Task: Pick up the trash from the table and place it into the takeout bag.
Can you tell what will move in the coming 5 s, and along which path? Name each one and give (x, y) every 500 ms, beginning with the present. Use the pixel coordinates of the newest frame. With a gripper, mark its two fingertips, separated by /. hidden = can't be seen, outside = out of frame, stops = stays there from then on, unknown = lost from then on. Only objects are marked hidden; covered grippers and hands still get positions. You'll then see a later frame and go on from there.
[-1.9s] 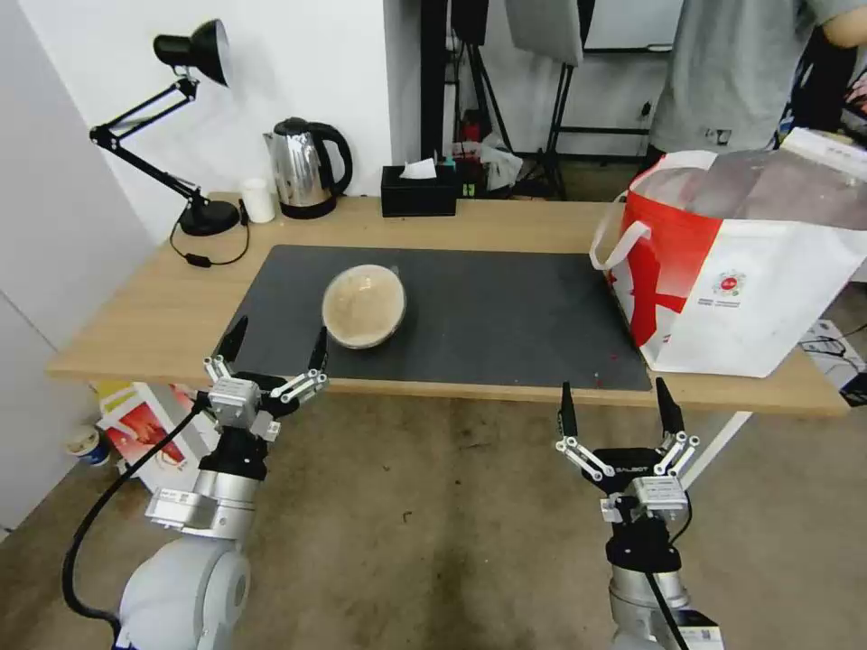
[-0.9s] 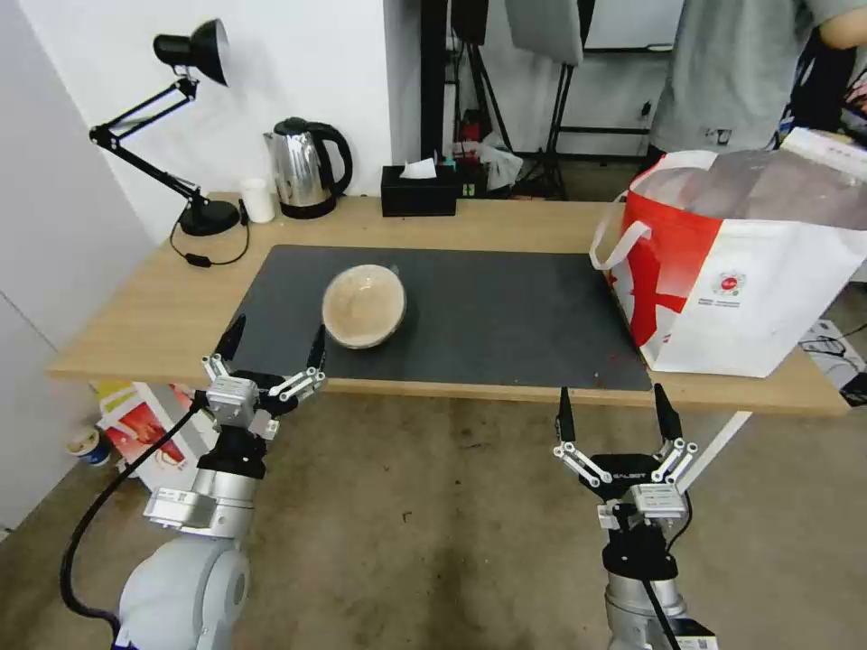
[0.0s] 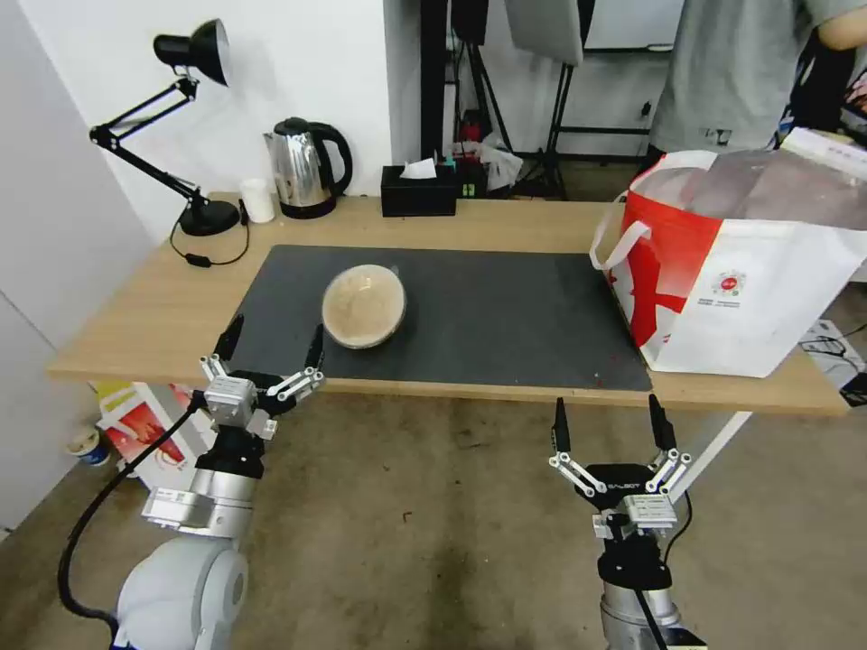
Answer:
left gripper: (241, 314)/(321, 324) (245, 313)/(324, 330) (259, 318)/(325, 351) (261, 311)/(320, 352) (262, 305)/(319, 349) (267, 306)/(319, 352) (270, 305)/(318, 355) (273, 305)/(315, 358) (268, 306)/(307, 360) (261, 301)/(298, 356) (256, 288)/(293, 344)

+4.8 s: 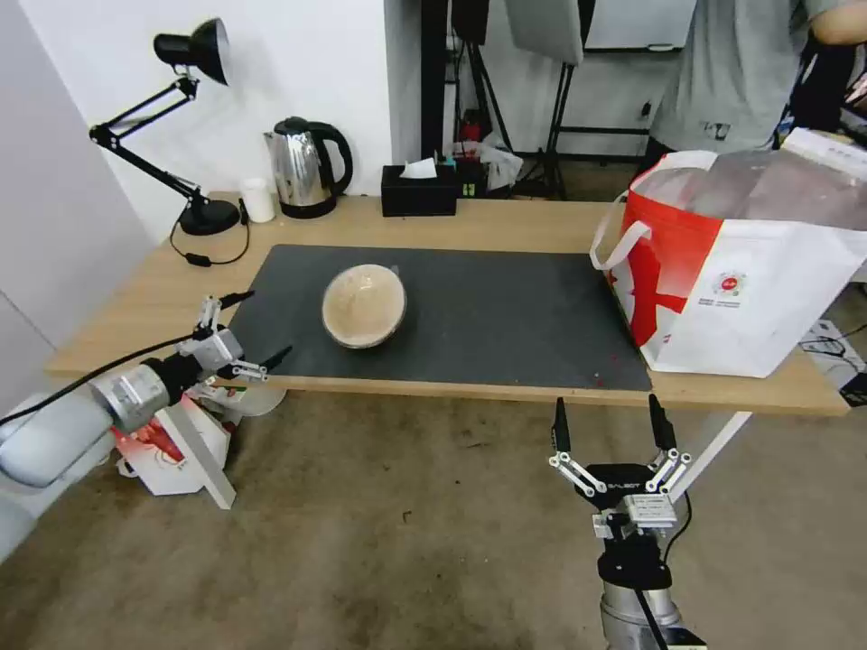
left gripper: (253, 291)/(291, 347) (260, 284)/(296, 340) (267, 278)/(301, 333) (279, 277)/(312, 332) (295, 279)/(325, 335) (309, 284)/(338, 340) (324, 289)/(351, 346) (330, 295)/(356, 350) (333, 300)/(359, 353) (337, 305)/(358, 350) (340, 311)/(354, 345)

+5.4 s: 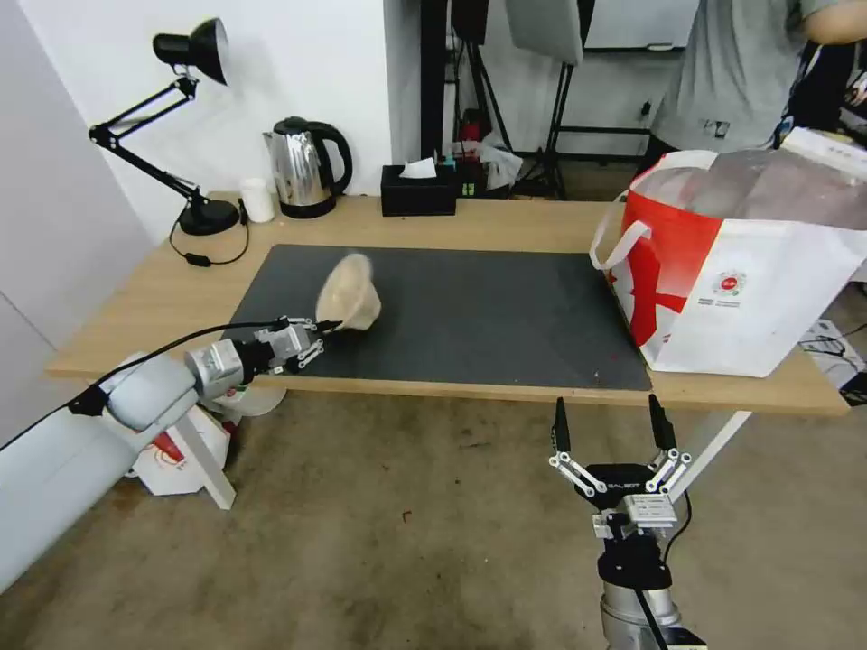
beige paper bowl: (348, 294) (352, 292) (340, 229) (408, 165) (486, 146) (563, 132) (629, 110) hidden hidden hidden hidden
left gripper: (341, 322)/(343, 329) (336, 319)/(338, 325) (322, 257)/(327, 263) (386, 192)/(390, 198) (465, 169)/(469, 175) (541, 153)/(545, 160) (608, 134)/(612, 142) (644, 136)/(646, 155) (673, 145)/(672, 175) (703, 153)/(699, 196) (675, 123)/(676, 179)

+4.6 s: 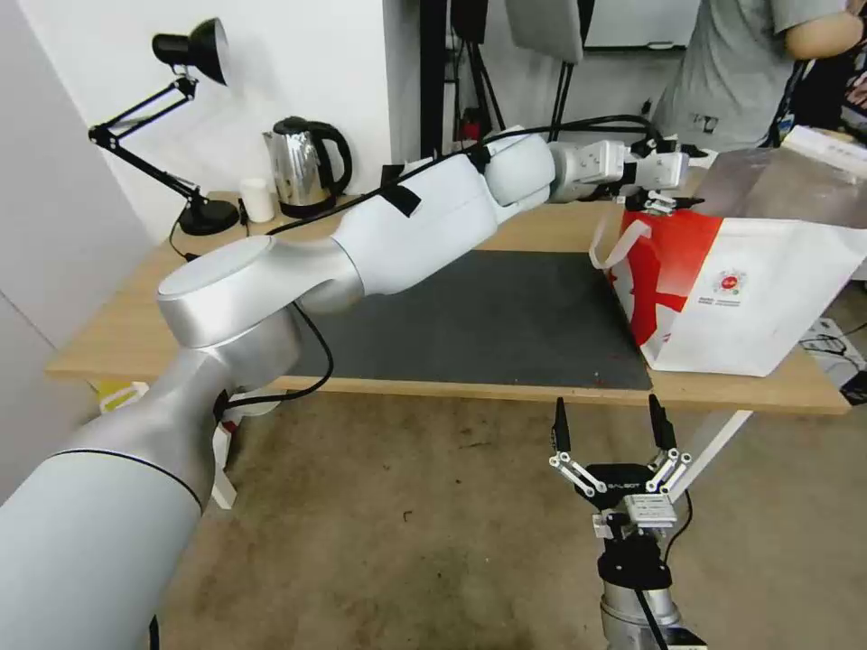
left gripper: (709, 154)/(704, 200) (666, 115)/(668, 174) (624, 75)/(633, 147) (551, 40)/(572, 116) (433, 11)/(475, 78) (296, 8)/(366, 70) (145, 22)/(249, 83) (64, 60)/(182, 106) (3, 168)/(127, 192) (64, 252)/(175, 265) (133, 291)/(232, 311)

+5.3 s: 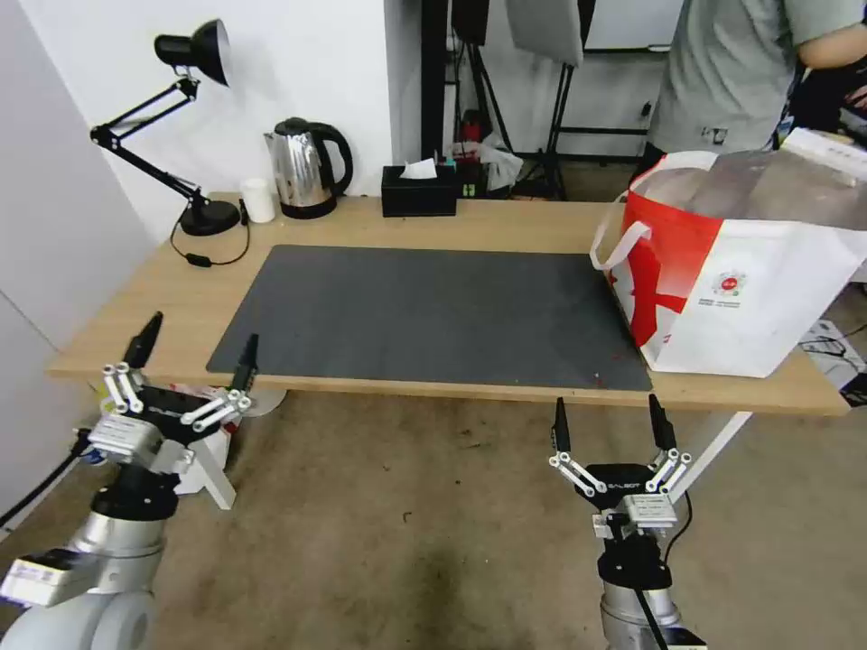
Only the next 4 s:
left gripper: (161, 311)/(255, 333) (165, 353)/(256, 374) (154, 379)/(247, 394) (152, 391)/(245, 402) (152, 382)/(244, 390) (155, 379)/(247, 386) (160, 377)/(251, 384) stops

